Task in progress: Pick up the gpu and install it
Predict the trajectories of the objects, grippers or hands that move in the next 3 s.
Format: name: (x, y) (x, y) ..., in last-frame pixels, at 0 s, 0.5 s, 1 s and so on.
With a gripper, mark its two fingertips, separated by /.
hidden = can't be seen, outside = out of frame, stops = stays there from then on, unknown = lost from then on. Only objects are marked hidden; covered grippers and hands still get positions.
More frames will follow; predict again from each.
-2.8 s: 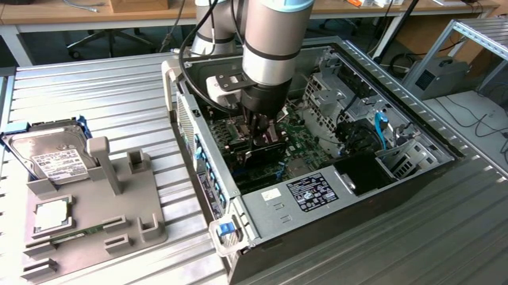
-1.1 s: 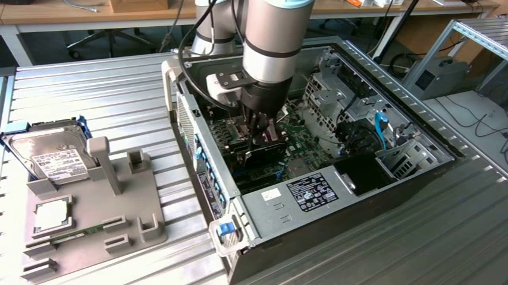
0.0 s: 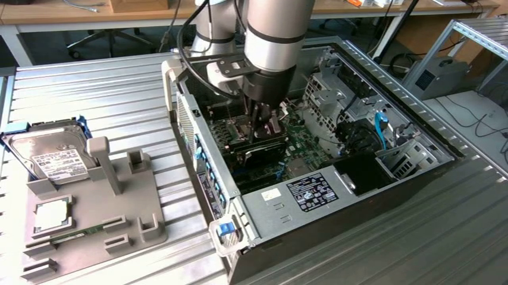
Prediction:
gripper: (255, 139)/(256, 140) (257, 135)/(257, 135) (258, 129)/(259, 129) (260, 124)/(260, 124) (261, 120)/(261, 120) stops

